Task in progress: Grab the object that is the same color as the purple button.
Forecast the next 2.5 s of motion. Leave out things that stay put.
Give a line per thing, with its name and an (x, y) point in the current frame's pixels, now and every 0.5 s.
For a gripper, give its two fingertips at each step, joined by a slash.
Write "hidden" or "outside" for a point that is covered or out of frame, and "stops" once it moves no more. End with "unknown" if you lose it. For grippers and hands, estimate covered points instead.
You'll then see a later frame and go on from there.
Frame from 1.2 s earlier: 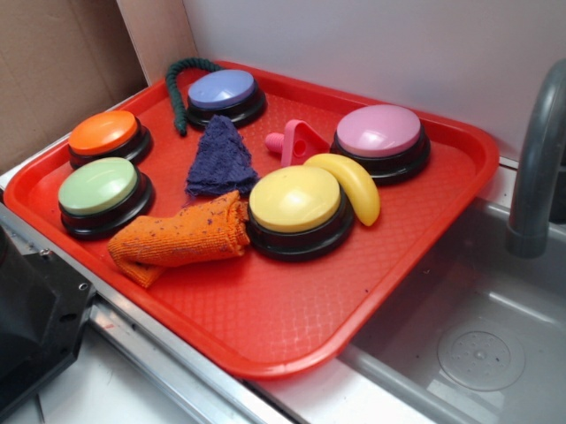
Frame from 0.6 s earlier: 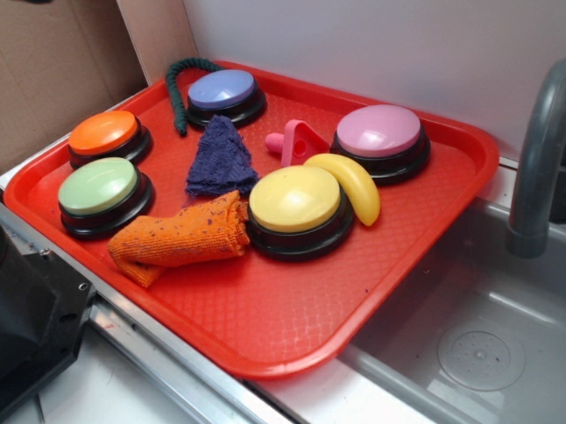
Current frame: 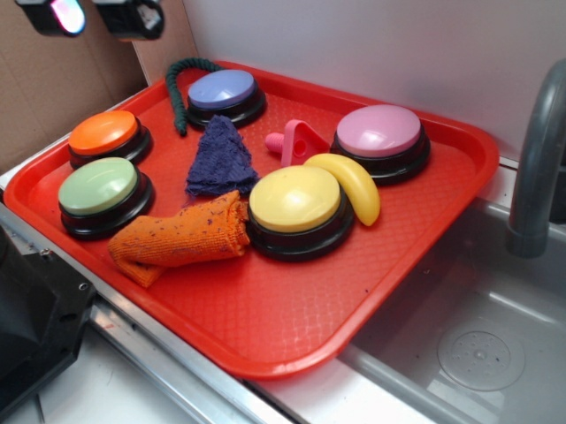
robot's right gripper: (84, 40)/(145, 41) (135, 83)/(200, 84) (168, 116)/(231, 115) (185, 145)/(244, 143) (194, 163)/(251, 162) (204, 163)/(244, 161)

